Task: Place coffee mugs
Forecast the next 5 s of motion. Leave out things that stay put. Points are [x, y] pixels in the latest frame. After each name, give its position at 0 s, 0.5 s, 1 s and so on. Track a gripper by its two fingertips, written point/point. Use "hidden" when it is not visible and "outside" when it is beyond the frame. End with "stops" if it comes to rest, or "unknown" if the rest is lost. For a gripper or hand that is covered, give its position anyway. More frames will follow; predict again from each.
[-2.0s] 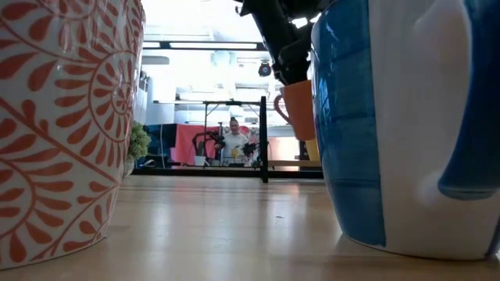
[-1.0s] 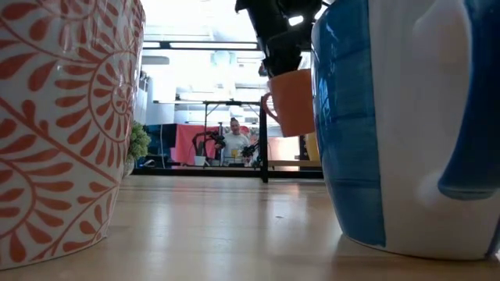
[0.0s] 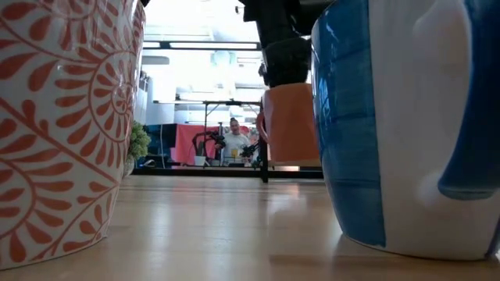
orange mug: [294, 123] [305, 142] [310, 153] stops
robot's left gripper: [294, 127]/[294, 127] [304, 145]/[305, 145] [305, 146]/[306, 144] [286, 93]/[287, 87] [191, 48]/[188, 39] [161, 39]/[158, 26] [163, 56]/[159, 43] [161, 58]/[156, 46] stops
robot's right gripper: outside outside outside outside [364, 10]/[362, 16] [337, 21]/[338, 27] [313, 83]/[316, 87] [310, 130]/[312, 131] [298, 138]/[296, 139] [288, 148]/[284, 148] [288, 149]/[282, 149]

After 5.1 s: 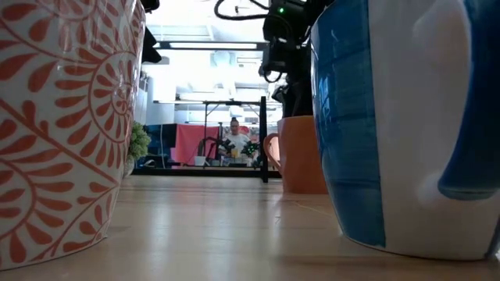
orange mug: [309, 155] [293, 153] [289, 110] [287, 73] [286, 96] [285, 119] [286, 128] [287, 132] [288, 134] stops
robot's left gripper: [160, 60]/[156, 47] [160, 61]/[155, 48] [156, 65]/[151, 54] [156, 69]/[151, 59] stops
robot's right gripper: [287, 150]/[281, 151] [280, 153]/[280, 154] [286, 118]/[286, 118] [289, 75]/[289, 75] [290, 100]/[290, 100] [288, 122]/[288, 122] [285, 124]/[285, 124] [286, 129]/[286, 129] [290, 131]/[290, 131] [287, 139]/[287, 139] [286, 140]/[286, 140]

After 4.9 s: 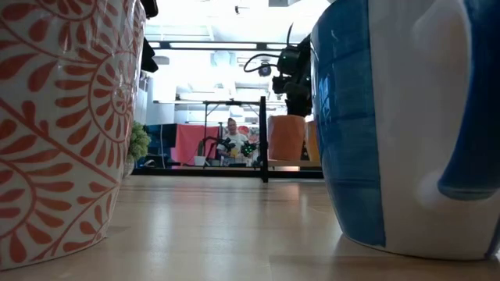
robot's right gripper: [285, 140]/[285, 140] [284, 129]/[284, 129] [286, 100]/[287, 102] [288, 109]/[288, 109] [285, 135]/[285, 135] [287, 137]/[287, 137] [286, 137]/[286, 137] [289, 137]/[289, 137] [285, 136]/[285, 136] [288, 137]/[288, 137] [293, 139]/[293, 139]

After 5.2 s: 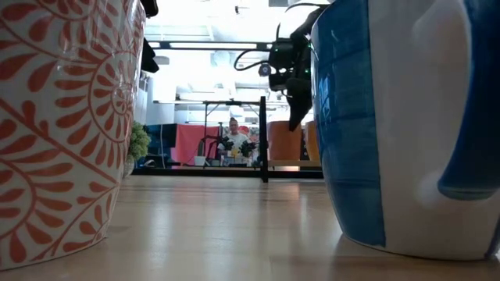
robot's right gripper: [291, 138]/[291, 138] [287, 143]/[287, 143] [288, 149]/[288, 149] [314, 114]/[314, 114] [337, 117]/[337, 117] [340, 128]/[340, 128] [340, 128]/[340, 128] [340, 128]/[340, 128] [342, 129]/[342, 129] [341, 136]/[341, 136] [339, 136]/[339, 136]

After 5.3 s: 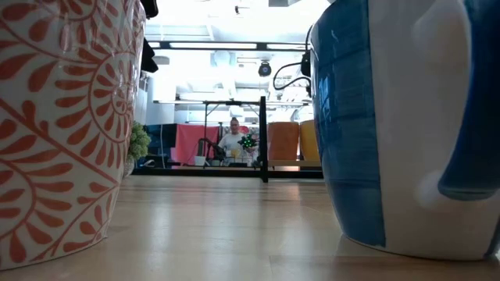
robot's right gripper: [336, 136]/[336, 136] [369, 132]/[369, 132] [363, 75]/[363, 75] [372, 66]/[372, 66] [386, 114]/[386, 114] [375, 113]/[375, 113] [378, 135]/[377, 138] [371, 152]/[370, 155] [371, 176]/[371, 176] [365, 119]/[365, 119] [362, 112]/[362, 112]

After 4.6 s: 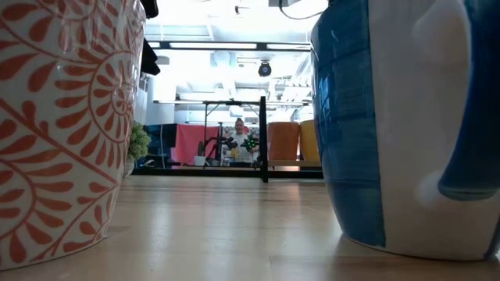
robot's right gripper: [363, 111]/[363, 111] [361, 114]/[361, 114] [356, 139]/[356, 139] [357, 148]/[357, 148] [358, 148]/[359, 148] [358, 148]/[359, 148] [358, 148]/[359, 148] [356, 148]/[357, 147] [355, 148]/[358, 146] [356, 142]/[360, 141] [351, 97]/[355, 99]

